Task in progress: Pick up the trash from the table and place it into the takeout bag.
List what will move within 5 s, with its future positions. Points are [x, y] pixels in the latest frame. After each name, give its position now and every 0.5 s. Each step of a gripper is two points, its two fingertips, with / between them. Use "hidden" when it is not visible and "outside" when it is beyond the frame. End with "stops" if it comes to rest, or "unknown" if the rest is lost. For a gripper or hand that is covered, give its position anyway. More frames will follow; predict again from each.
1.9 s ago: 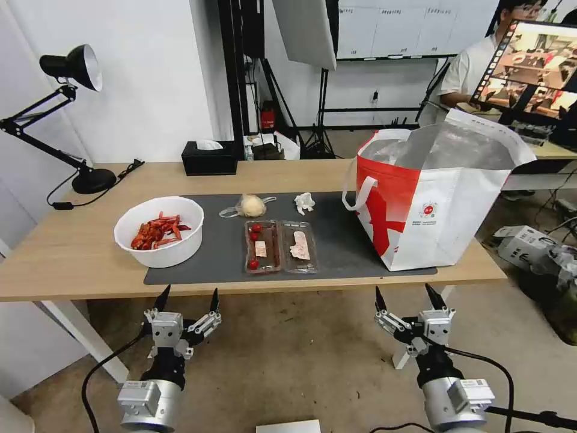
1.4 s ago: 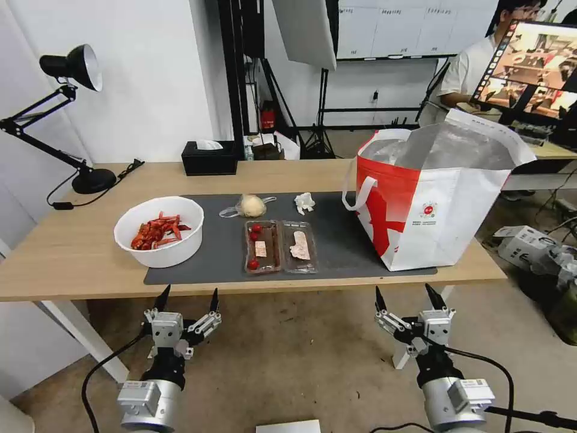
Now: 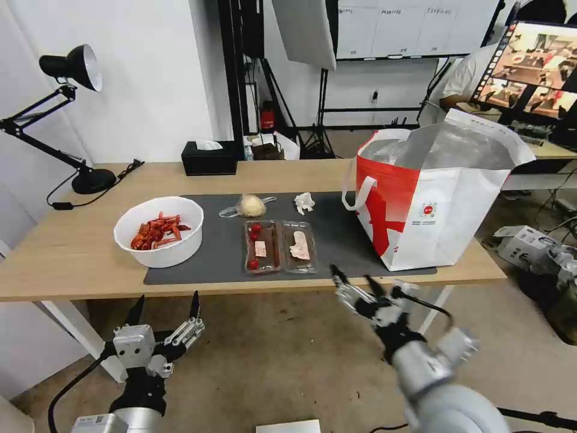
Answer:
robot's right gripper: [361, 276]/[329, 265] [310, 268]/[294, 241] [294, 278]/[285, 245] [290, 278]/[281, 244] [295, 272]/[287, 238] [296, 267]/[288, 233] [288, 268]/[279, 235] [285, 277]/[276, 244] [290, 275]/[282, 242] [291, 273]/[282, 240] [294, 266]/[281, 236]

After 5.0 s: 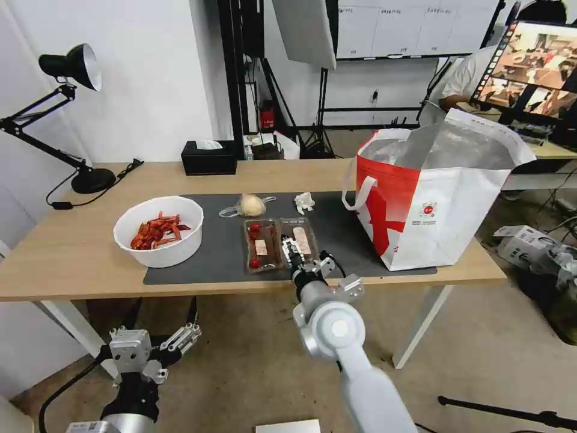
clear plastic clamshell food box: [280, 244] [273, 238] [261, 239] stops
robot's left gripper: [138, 301]/[195, 298] [138, 300]/[194, 296] [137, 299]/[194, 295] [139, 296]/[195, 293] [136, 290]/[193, 285] [137, 282]/[193, 276] [159, 269]/[208, 263] [177, 249]/[224, 248] [206, 253]/[246, 258] [227, 255]/[261, 256] [236, 257]/[267, 254]
robot's right gripper: [294, 266]/[281, 236] [289, 256]/[262, 239] [284, 251]/[251, 243] [300, 230]/[267, 226] [281, 202]/[267, 206] [269, 219]/[269, 219] [261, 228]/[260, 228] [264, 229]/[264, 229] [261, 230]/[261, 230] stops

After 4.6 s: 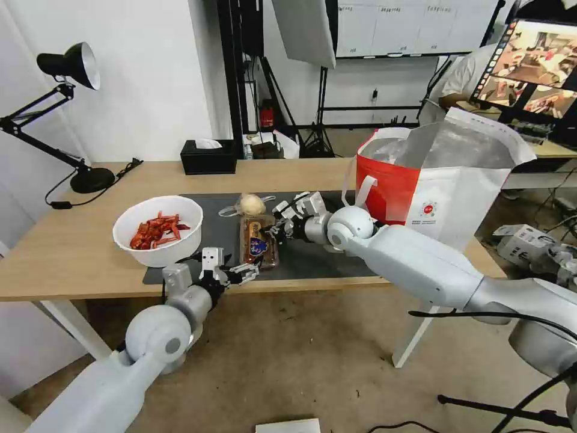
clear plastic clamshell food box: [259, 242] [259, 242] [259, 242] [264, 240] [263, 238] [253, 229] [247, 209] [261, 177] [362, 109] [417, 74] hidden
robot's left gripper: [229, 256]/[262, 256] [236, 257]/[267, 254] [245, 255]/[271, 253] [259, 254]/[270, 254] [262, 252]/[262, 252] [240, 245]/[240, 245] [244, 230]/[244, 230] [249, 205]/[249, 205] [345, 136]/[346, 136] [405, 100]/[406, 100] [420, 130]/[431, 138]
robot's right gripper: [261, 231]/[261, 231] [260, 232]/[260, 232] [260, 232]/[260, 232] [262, 232]/[261, 232] [261, 225]/[261, 225] [283, 203]/[277, 206] [350, 235]/[327, 249] [362, 270]/[328, 292] [370, 295]/[333, 316] [369, 294]/[331, 314] [371, 288]/[333, 307]

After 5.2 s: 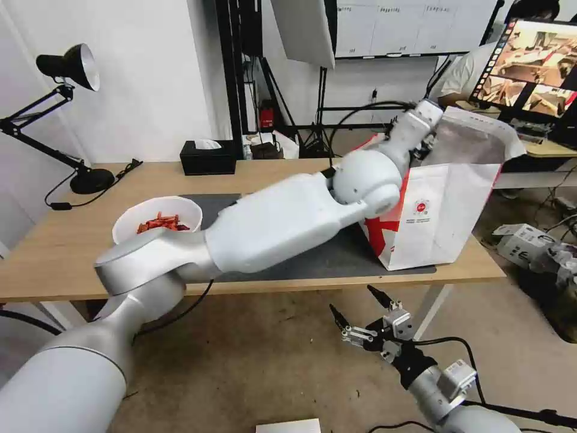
robot's left gripper: [410, 115]/[432, 128] [246, 86]/[295, 89] [99, 164]/[161, 168] [95, 284]/[158, 278] [134, 311]/[193, 302] [140, 311]/[199, 303] [139, 309]/[199, 302] [133, 306]/[193, 298] [134, 293]/[194, 284] [128, 287]/[189, 277] [127, 285]/[187, 275]
robot's right gripper: [370, 288]/[332, 306] [383, 274]/[342, 290] [424, 258]/[376, 269] [453, 268]/[399, 277] [450, 278]/[395, 286] [443, 277]/[388, 286] [400, 249]/[358, 255] [338, 208]/[305, 214] [331, 187]/[299, 190] [318, 192]/[289, 191] [308, 194]/[295, 193]

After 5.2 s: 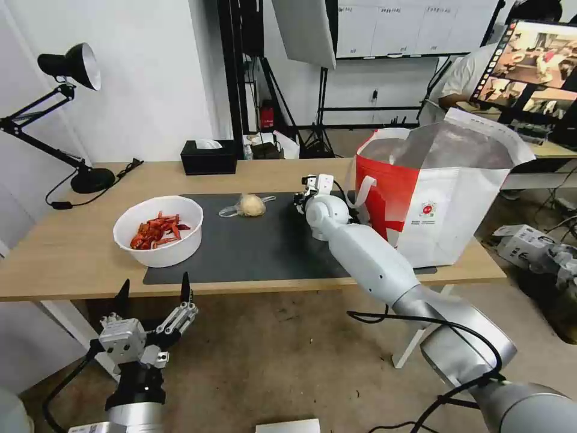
crumpled white tissue: [302, 203] [297, 188] hidden hidden hidden hidden hidden hidden hidden hidden hidden
robot's left gripper: [126, 284]/[186, 275] [127, 284]/[187, 274] [127, 278]/[187, 269] [118, 272]/[178, 262] [128, 276]/[188, 267] [132, 278]/[192, 269] [134, 282]/[194, 274] [130, 290]/[191, 283] [126, 296]/[189, 289] [119, 306]/[183, 297] [122, 292]/[185, 284]
robot's right gripper: [305, 195]/[298, 194] [294, 171]/[294, 171] [277, 93]/[277, 93] [424, 101]/[424, 101] [449, 118]/[430, 113] [385, 179]/[343, 193] [430, 255]/[383, 268] [442, 269]/[390, 275] [402, 249]/[359, 254] [327, 196]/[295, 202] [269, 190]/[242, 196]

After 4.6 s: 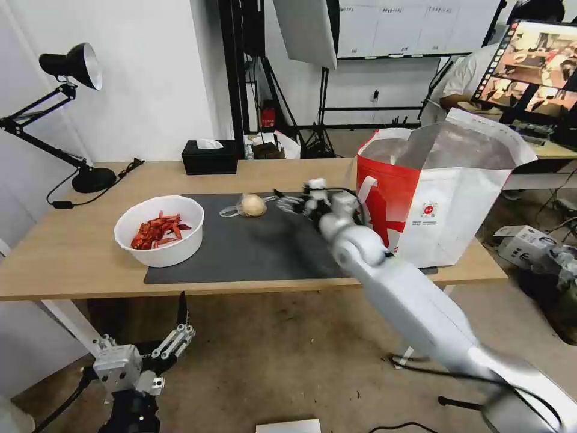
bun in clear plastic wrap: [251, 206] [251, 206] [251, 206] [264, 171] [277, 136] [290, 101] hidden hidden hidden hidden hidden
robot's left gripper: [120, 305]/[183, 296] [122, 292]/[184, 283] [116, 289]/[179, 280] [117, 288]/[179, 278] [115, 286]/[177, 276] [119, 279]/[181, 269] [125, 277]/[186, 267] [127, 277]/[188, 268] [128, 278]/[188, 269] [134, 281]/[194, 272] [145, 286]/[203, 279]
robot's right gripper: [310, 186]/[278, 192] [267, 191]/[240, 197] [265, 198]/[242, 203] [259, 203]/[252, 205] [255, 180]/[254, 181] [307, 91]/[306, 91] [437, 110]/[436, 110] [458, 139]/[437, 136] [433, 114]/[384, 120] [425, 234]/[381, 249] [459, 277]/[407, 285]

